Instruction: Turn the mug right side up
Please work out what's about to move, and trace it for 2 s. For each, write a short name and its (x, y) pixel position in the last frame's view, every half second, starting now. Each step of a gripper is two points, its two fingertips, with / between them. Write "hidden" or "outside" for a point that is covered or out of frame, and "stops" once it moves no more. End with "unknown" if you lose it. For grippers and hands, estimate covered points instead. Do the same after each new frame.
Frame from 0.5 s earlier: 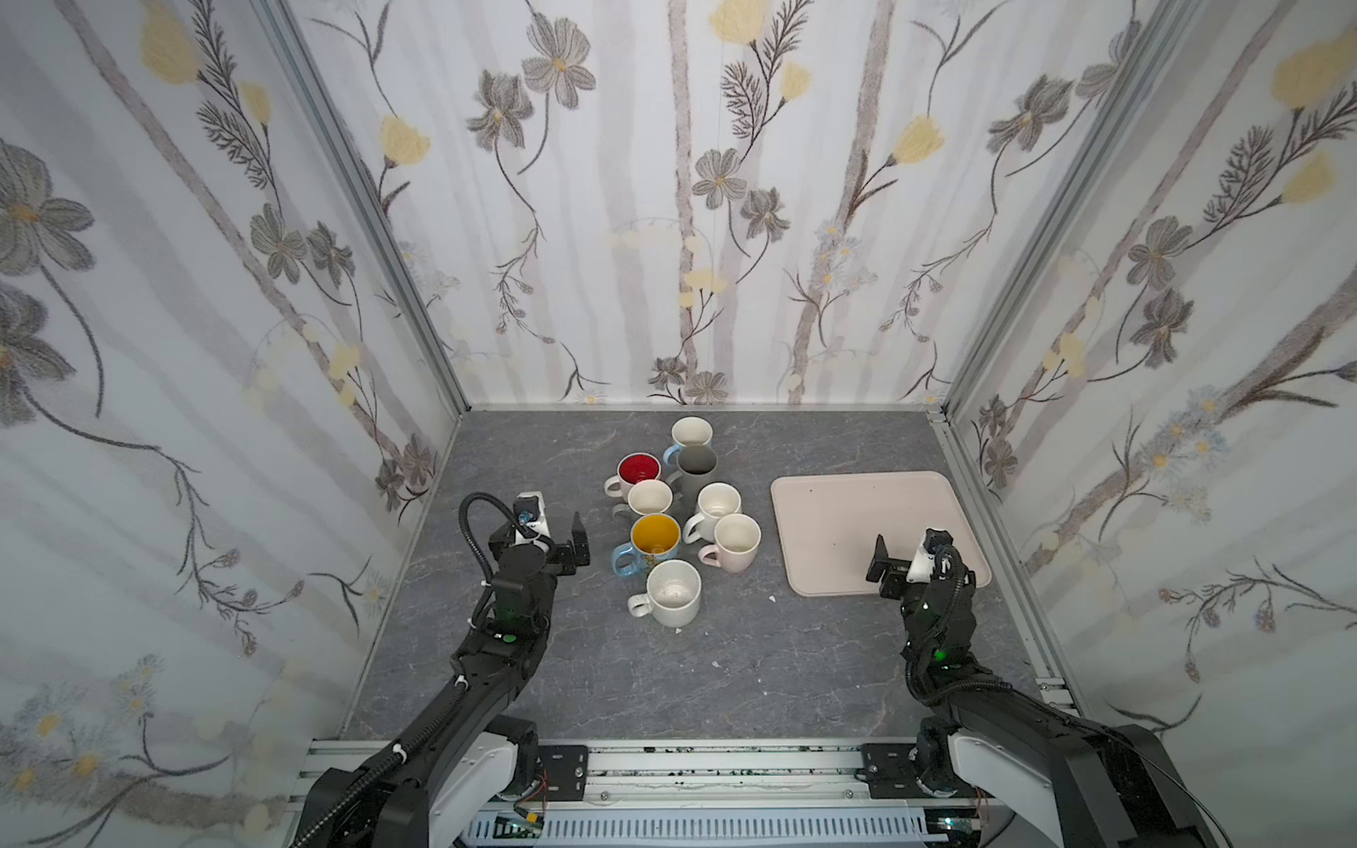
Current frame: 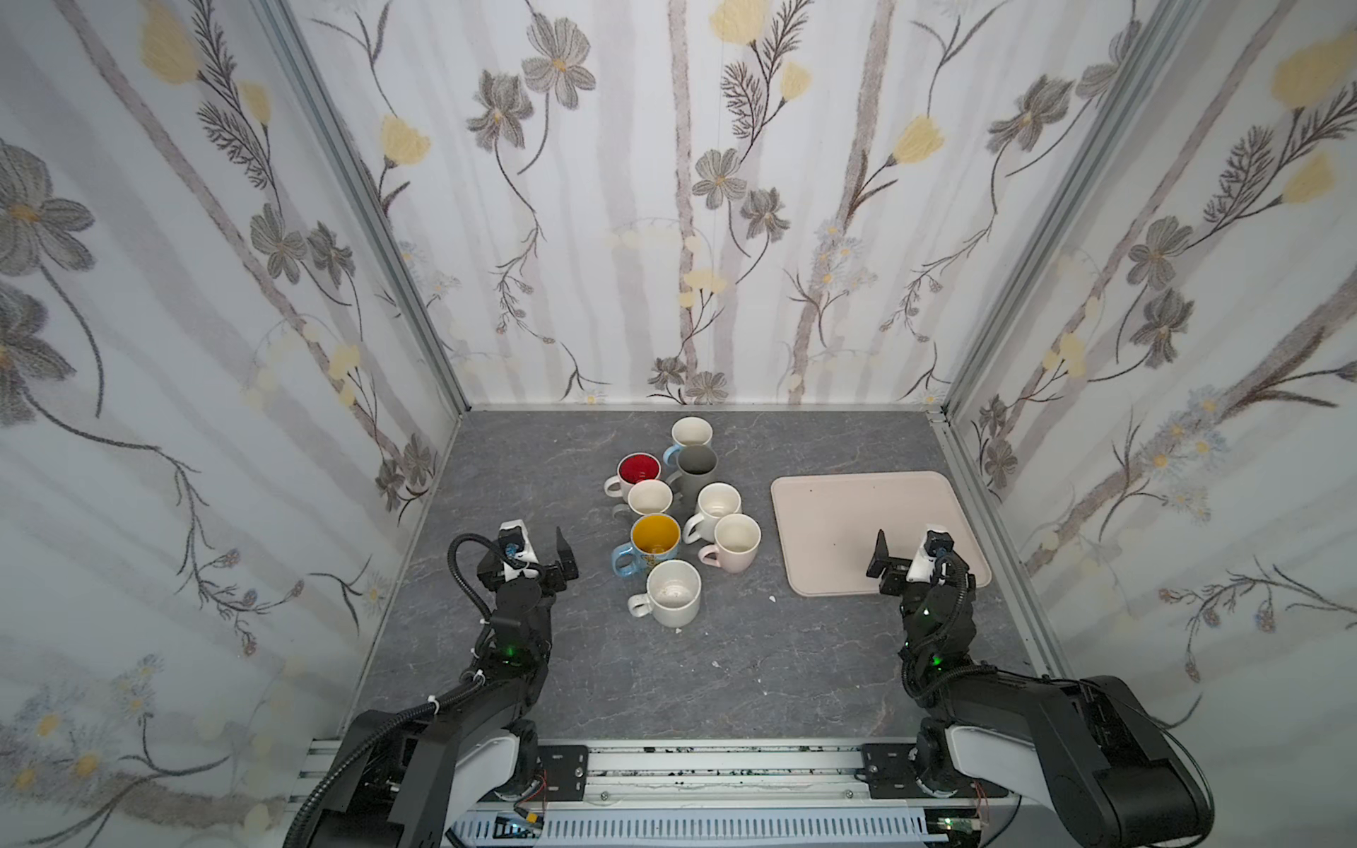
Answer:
robot's left gripper: (499, 544)/(555, 532) (505, 534)/(559, 524) (507, 517)/(560, 508) stops

